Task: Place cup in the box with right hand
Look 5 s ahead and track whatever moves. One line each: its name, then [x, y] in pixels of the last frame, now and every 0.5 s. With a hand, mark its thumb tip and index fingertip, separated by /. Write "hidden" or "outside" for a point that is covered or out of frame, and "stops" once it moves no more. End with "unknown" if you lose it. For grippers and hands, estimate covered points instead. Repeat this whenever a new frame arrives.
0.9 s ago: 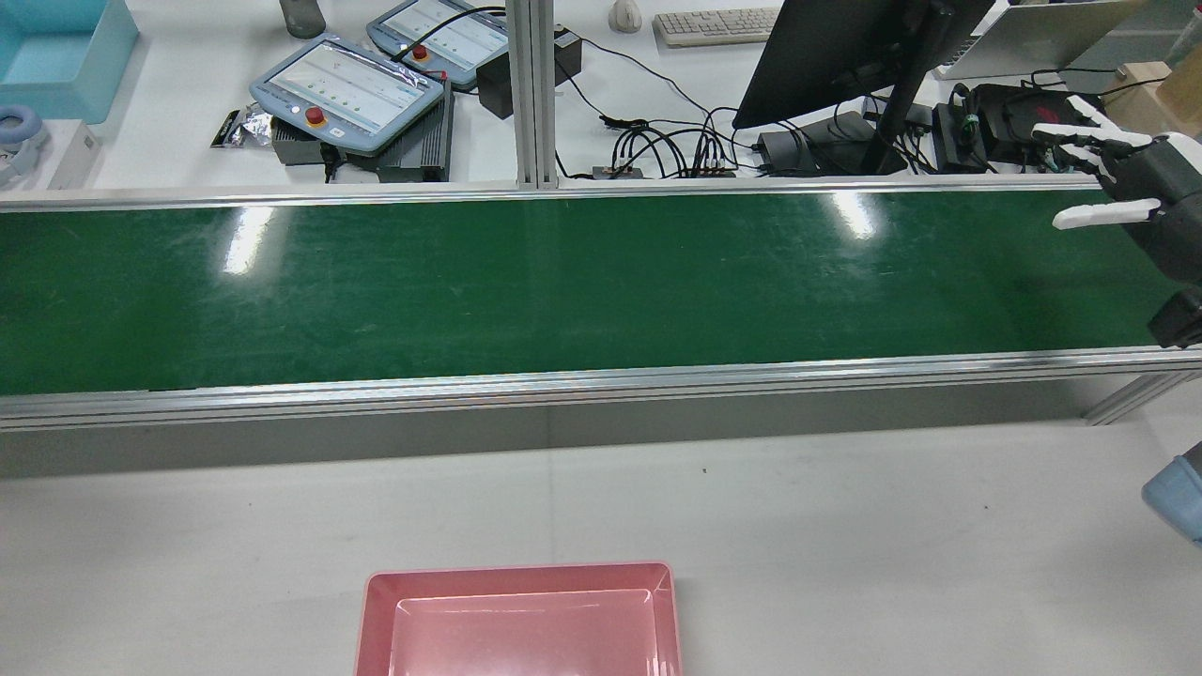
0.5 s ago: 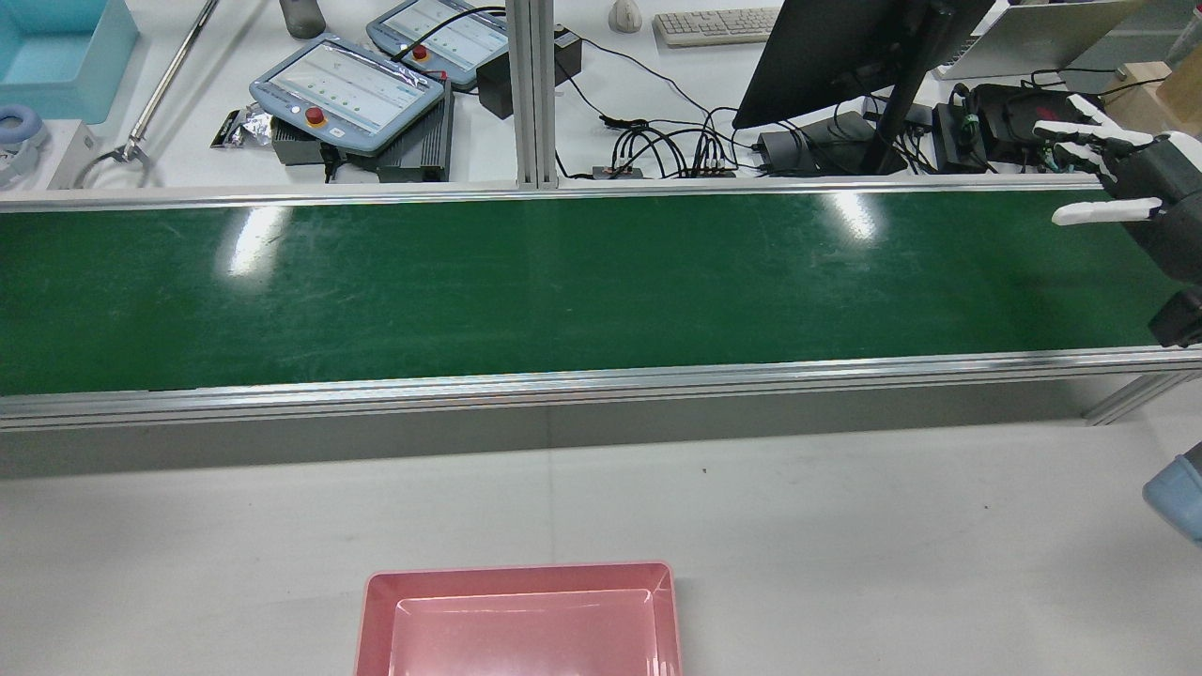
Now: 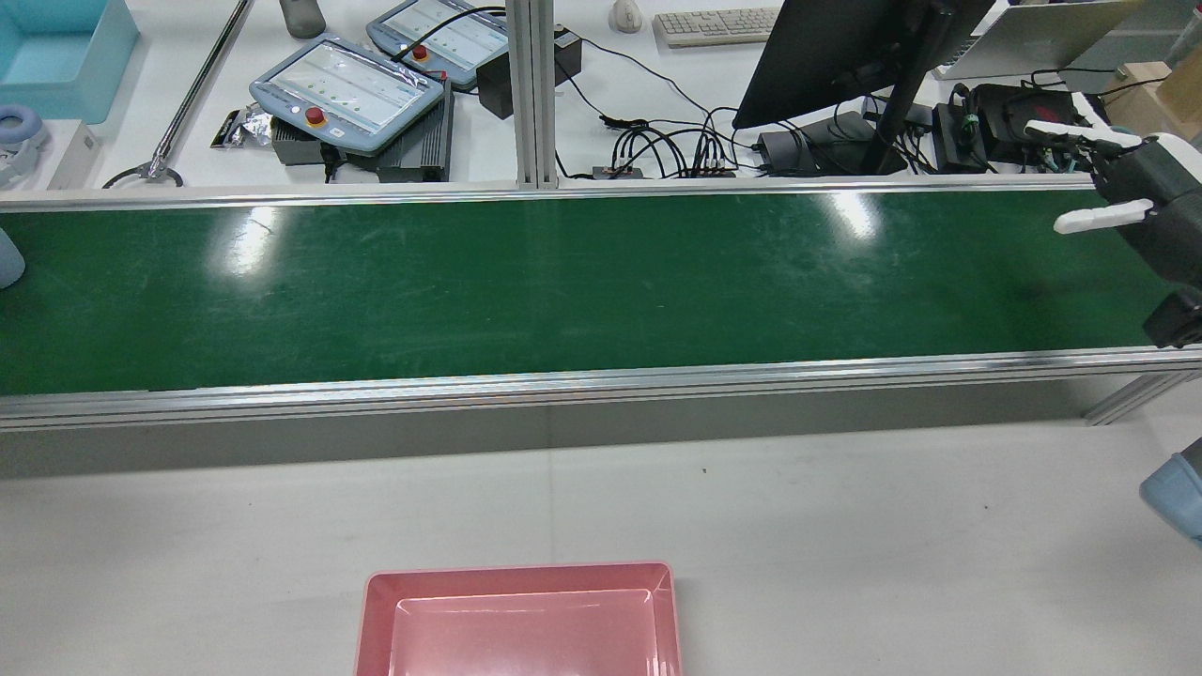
blue plastic cup: [0, 246] [101, 237] [202, 228] [320, 225] [440, 222] [570, 218] [682, 214] [787, 212] [889, 209] [974, 206] [995, 205]
robot hand: [1055, 225]/[1029, 126] [1052, 224]/[1027, 122] [1048, 224]/[1024, 119] [1039, 220]/[1012, 120] [1029, 216]/[999, 122] [1006, 218]/[983, 120] [989, 218]/[970, 124] [988, 226]/[962, 134] [980, 235]/[950, 146] [975, 240]/[945, 156] [969, 248]/[954, 163]

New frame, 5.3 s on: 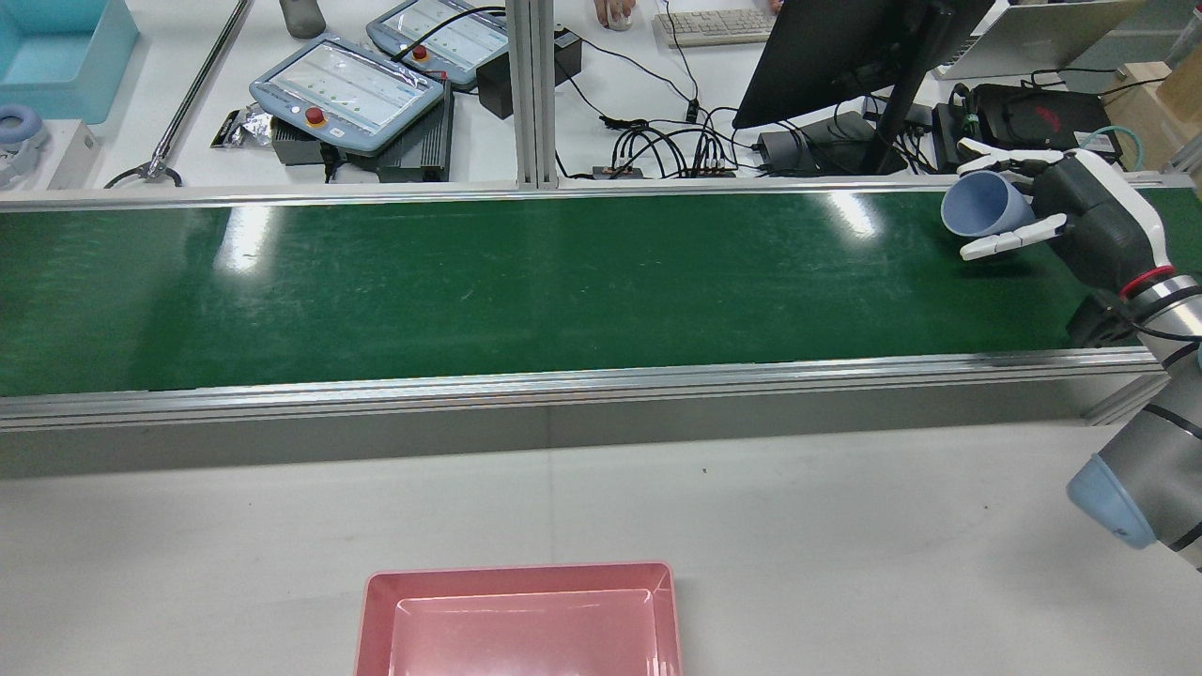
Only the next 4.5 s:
blue plastic cup: [990, 205] [1004, 156] [897, 222] [775, 361] [636, 594] [604, 618] hidden hidden hidden hidden
robot hand: [964, 253]/[960, 167] [972, 212]/[962, 120] [876, 294]/[848, 175] [768, 443]/[715, 312] [646, 674]/[558, 554] [657, 674]/[494, 541] [664, 669]/[509, 495] [658, 663]/[527, 441] [841, 451]/[753, 284] [1030, 234]/[983, 125]
human hand on the right: [768, 2]/[774, 13] [766, 2]/[774, 13] [766, 2]/[774, 13] [766, 2]/[774, 13] [766, 2]/[774, 13] [738, 4]/[755, 21] [725, 3]/[742, 20] stops

